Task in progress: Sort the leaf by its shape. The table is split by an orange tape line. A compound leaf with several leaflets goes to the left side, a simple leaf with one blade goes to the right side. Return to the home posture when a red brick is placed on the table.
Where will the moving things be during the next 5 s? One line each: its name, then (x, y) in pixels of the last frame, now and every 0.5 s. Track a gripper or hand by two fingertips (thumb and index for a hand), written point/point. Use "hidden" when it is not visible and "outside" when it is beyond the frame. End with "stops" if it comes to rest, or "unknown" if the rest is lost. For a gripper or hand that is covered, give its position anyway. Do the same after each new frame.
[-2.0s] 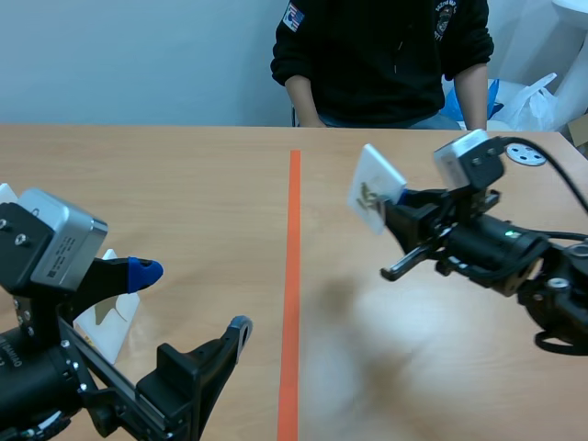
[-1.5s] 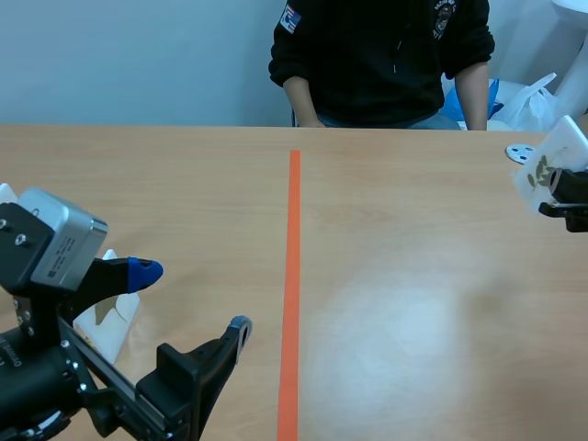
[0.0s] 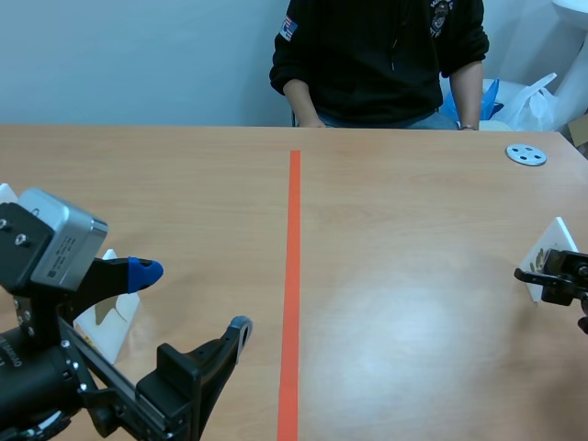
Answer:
white lobed-leaf card with pink brick base: hidden hidden hidden hidden hidden hidden (379, 114) (283, 231) (284, 266) (284, 273) (284, 273)
hand on the left: outside outside outside outside (390, 130)/(391, 138) (397, 124)/(399, 134) (381, 123)/(379, 136) (312, 250)/(251, 254) (325, 267)/(236, 265) (329, 219)/(265, 221) (331, 154)/(306, 164)
hand on the right: outside outside outside outside (408, 127)/(413, 131) (427, 127)/(438, 132) (470, 123)/(492, 132) outside outside outside outside
robot's right gripper: (554, 254)/(568, 257) (526, 229)/outside (506, 220)/outside (454, 269)/(550, 237) (446, 271)/(542, 239) (441, 275)/(535, 242) (441, 275)/(535, 242) (441, 275)/(535, 242) (441, 275)/(535, 242) (440, 274)/(529, 243) (376, 281)/(444, 250)

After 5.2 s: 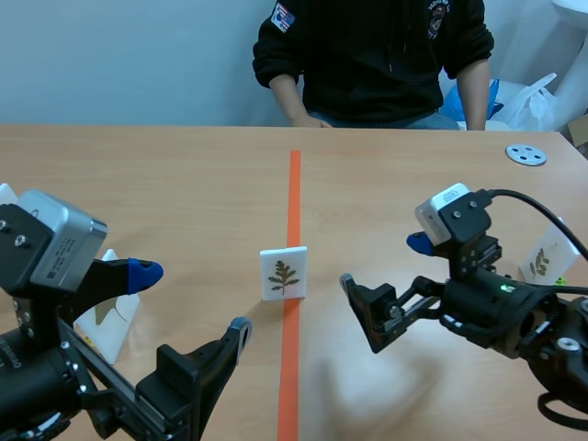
white lobed-leaf card with pink brick base: (284, 273) (284, 273) (284, 273) (285, 270) (292, 254) (300, 239) (413, 248) (514, 259) (550, 276) (548, 290) (542, 299)
hand on the left: (332, 128)/(322, 141) (329, 128)/(319, 141) (327, 128)/(316, 142) (327, 129)/(316, 142) (334, 128)/(325, 138) (341, 128)/(334, 134) (347, 129)/(339, 138) stops
hand on the right: outside outside outside (480, 131)/(501, 138) outside outside outside (514, 128)/(530, 126) (534, 112)/(556, 105) (444, 129)/(455, 136) outside
robot's right gripper: (348, 278)/(410, 244) (285, 279)/(339, 231) (248, 300)/(302, 255) (264, 281)/(292, 258) (275, 285)/(279, 282) (301, 250)/(304, 248) (382, 244)/(386, 241) (519, 267)/(523, 266) (546, 288)/(551, 289) (544, 295)/(549, 296) (528, 289)/(577, 298)

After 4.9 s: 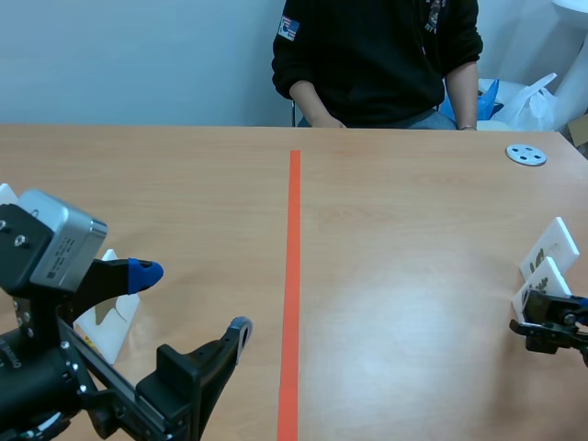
red and green brick flower: hidden hidden hidden hidden hidden hidden hidden (374, 130) (292, 235) (288, 263) (288, 263)
hand on the left: (347, 129)/(338, 140) (347, 129)/(338, 140) (347, 129)/(338, 140) (347, 129)/(338, 140) (350, 128)/(341, 139) (368, 127)/(358, 135) (389, 121)/(389, 130) (376, 122)/(387, 127) (317, 246)/(293, 222) (317, 256)/(264, 226) (328, 155)/(275, 169)
hand on the right: outside outside outside outside outside outside (397, 128)/(405, 137) (430, 122)/(447, 134) outside outside outside
robot's right gripper: (534, 294)/(568, 300) (521, 271)/outside (550, 233)/outside (479, 196)/(576, 178) (382, 271)/(470, 249) (378, 306)/(470, 276) (384, 299)/(473, 263) (383, 291)/(473, 256) stops

